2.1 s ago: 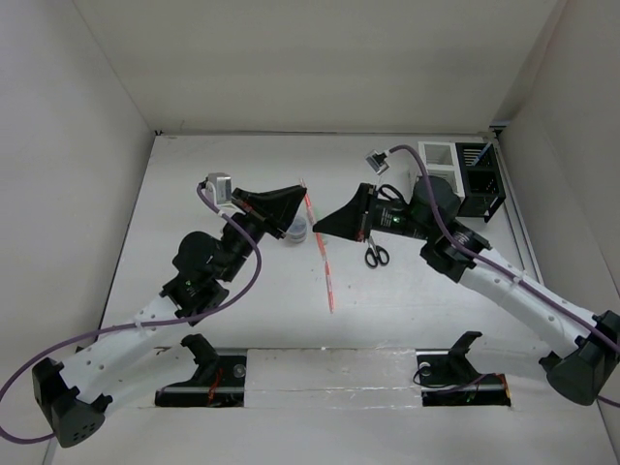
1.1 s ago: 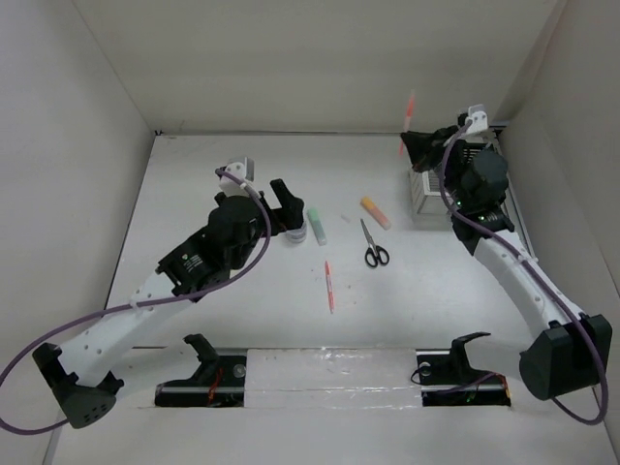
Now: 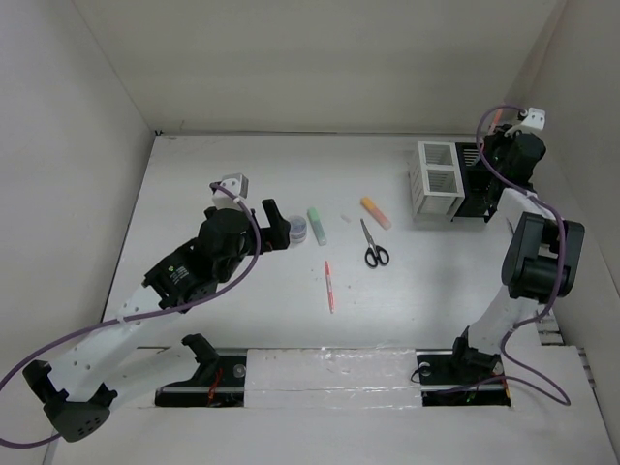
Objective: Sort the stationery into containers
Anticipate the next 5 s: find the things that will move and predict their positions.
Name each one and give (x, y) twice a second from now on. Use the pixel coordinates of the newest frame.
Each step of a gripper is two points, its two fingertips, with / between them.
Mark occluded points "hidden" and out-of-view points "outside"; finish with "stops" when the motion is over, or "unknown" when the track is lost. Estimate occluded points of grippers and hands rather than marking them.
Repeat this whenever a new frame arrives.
orange-red pen: (490, 134) (488, 136) hidden hidden (481, 157) stops
red pen: (329, 287) (329, 287) (329, 287) (329, 287) (329, 287) (329, 287) (329, 287) (335, 283) (353, 269) (370, 255) (408, 236)
robot's left gripper: (250, 226)/(288, 223) (251, 227)/(290, 225) (251, 227)/(289, 225) (247, 228)/(286, 223) (239, 225)/(275, 208) (216, 217)/(252, 196) (216, 215)/(253, 196) (217, 214)/(253, 195) (217, 217)/(254, 198) (255, 208)/(290, 192) (332, 199)/(362, 181)
robot's right gripper: (488, 136)/(488, 136) (484, 140)/(484, 140) (471, 145)/(489, 151) (436, 116)/(466, 119) (353, 197)/(380, 192) (320, 266)/(348, 258) (322, 281)/(343, 276) (326, 289)/(336, 286) (327, 287)/(327, 287) (366, 256)/(366, 256) (435, 224)/(435, 224)

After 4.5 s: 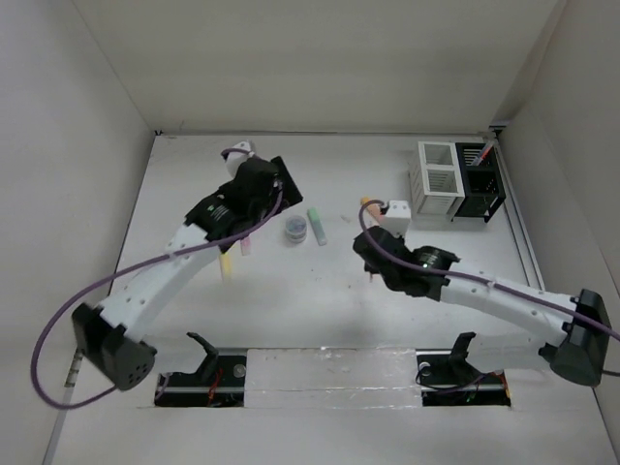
red pen: (372, 254) (412, 234) (424, 228) (416, 232) (413, 235) (413, 236) (415, 235) (412, 235) (383, 239) (329, 243) (302, 240)
clear pen cap: (345, 218) (345, 218) hidden hidden hidden hidden hidden hidden hidden hidden (274, 180)
robot's left gripper: (261, 206)/(296, 190) (335, 201)/(364, 183) (341, 216)/(363, 199) (338, 226)/(356, 212) (340, 223)/(352, 213) (341, 221)/(346, 217) (342, 217)/(344, 216) (337, 219)/(339, 218) (329, 176)/(330, 175) (275, 167)/(277, 167) (271, 182)/(273, 182)
robot's right gripper: (372, 252)/(372, 252) (436, 224)/(436, 224) (422, 229)/(422, 229) (416, 231)/(416, 231) (413, 234)/(413, 234) (414, 236)/(414, 236) (415, 234)/(415, 234) (416, 234)/(416, 234) (384, 241)/(384, 241) (323, 248)/(323, 248) (297, 246)/(297, 246)

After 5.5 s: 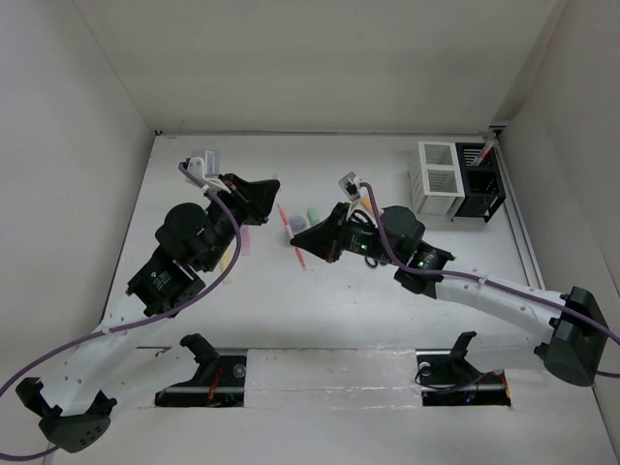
red pen: (292, 236) (292, 232) (293, 227) (293, 225) (293, 222) (290, 214) (291, 193) (297, 160) (333, 142) (425, 118) (484, 125)
clear pen cap: (275, 179) (276, 180) (277, 180) (280, 181) (282, 182) (283, 178) (287, 157) (296, 121) (334, 107) (430, 89) (493, 97)
robot's left gripper: (274, 180)/(276, 180) (274, 180)/(276, 180) (276, 180)/(278, 180) (278, 182)/(280, 182) (281, 183)/(283, 183) (284, 178)/(286, 178) (281, 173)/(283, 173) (291, 183)/(292, 183) (270, 188)/(305, 189) (237, 229)/(277, 226) (233, 227)/(273, 223)
robot's right gripper: (291, 239)/(291, 239) (291, 234)/(291, 234) (292, 230)/(292, 230) (292, 228)/(292, 228) (292, 222)/(292, 222) (290, 213)/(290, 213) (290, 207)/(290, 207) (296, 166)/(296, 166) (327, 149)/(327, 149) (436, 123)/(436, 123) (483, 123)/(483, 123)

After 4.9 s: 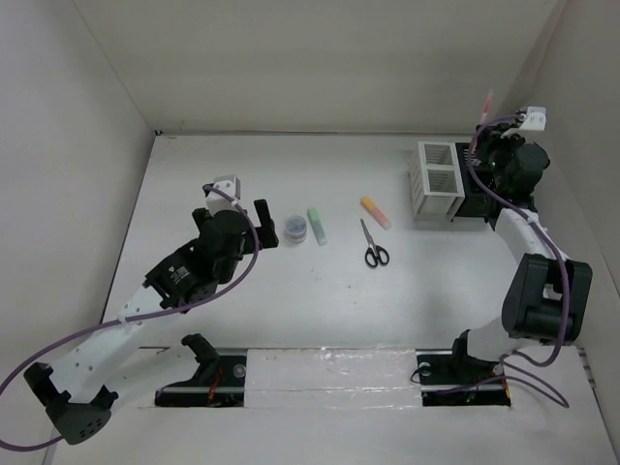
red pen: (481, 122) (488, 132) (488, 136) (487, 138) (485, 144) hidden hidden (479, 155) stops
clear pen cap: (491, 93) (499, 107) (500, 110) (498, 113) (495, 123) hidden hidden (487, 139) stops
robot's left gripper: (232, 226)/(272, 222) (234, 227)/(274, 223) (238, 227)/(278, 224) (239, 226)/(279, 224) (235, 225)/(275, 222) (234, 225)/(274, 221) (229, 225)/(269, 218) (202, 223)/(237, 205) stops
robot's right gripper: (479, 125)/(479, 125) (486, 137)/(486, 137) (488, 137)/(488, 137) (486, 139)/(487, 139) (481, 143)/(487, 144) (474, 139)/(491, 145) (432, 111)/(463, 114) (370, 181)/(400, 174) (365, 204)/(391, 198) (361, 212)/(384, 204) (369, 211)/(372, 210)

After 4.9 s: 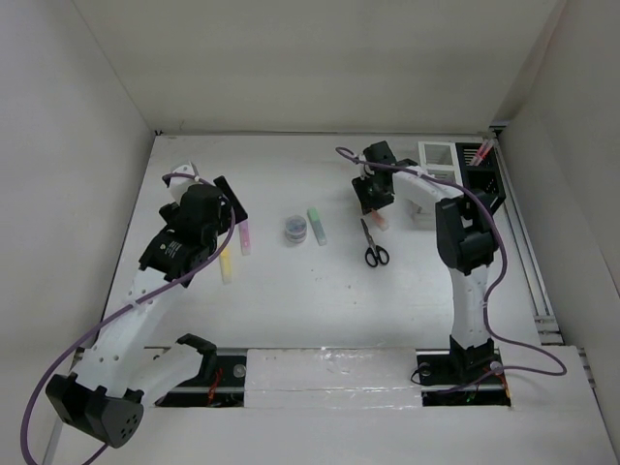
orange highlighter: (375, 213) (371, 201) (434, 106) (446, 123) (446, 135) (441, 146) (436, 157) (431, 167) (431, 167) (431, 167) hidden
green highlighter: (317, 226) (317, 226) (317, 226) (317, 226) (317, 226) (317, 226) (317, 226) (317, 226) (317, 226) (317, 226) (342, 195)
robot's right gripper: (365, 213)/(375, 209) (363, 197)/(369, 195) (429, 100)/(437, 99) (444, 116)/(450, 116) (443, 127)/(450, 127) (438, 140)/(455, 141) (401, 111)/(432, 108) (318, 190)/(344, 182) (312, 220)/(335, 211) (311, 222)/(329, 215) (322, 216)/(329, 214)

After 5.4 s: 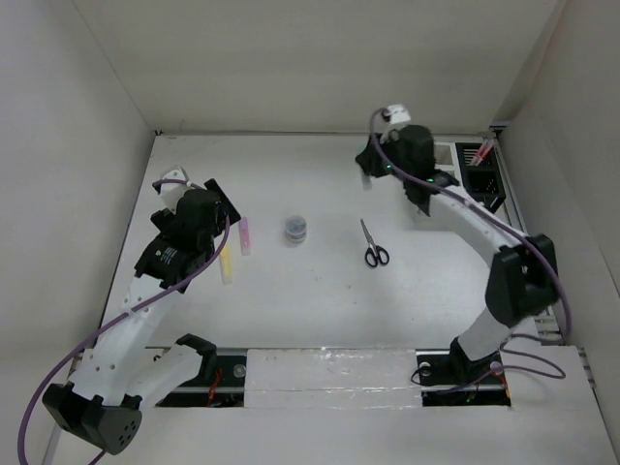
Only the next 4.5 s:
green highlighter: (364, 168) (440, 128) (446, 132) (441, 151) (433, 166) stops
pink highlighter: (244, 235) (244, 235) (244, 235) (244, 235) (244, 235) (244, 235) (244, 235) (244, 235) (249, 234) (265, 190)
robot's left gripper: (190, 226)/(225, 205) (193, 223)/(229, 204) (198, 222)/(234, 205) (200, 222)/(237, 206) (190, 226)/(225, 205) (157, 239)/(184, 205) (148, 243)/(172, 208) (152, 237)/(178, 204) stops
robot's right gripper: (357, 158)/(364, 156) (437, 123)/(443, 123) (449, 122)/(455, 123) (437, 127)/(461, 128) (383, 97)/(416, 88) (265, 198)/(294, 185) (235, 229)/(260, 219) (236, 237)/(258, 228) (245, 232)/(251, 230) (249, 220)/(254, 217)

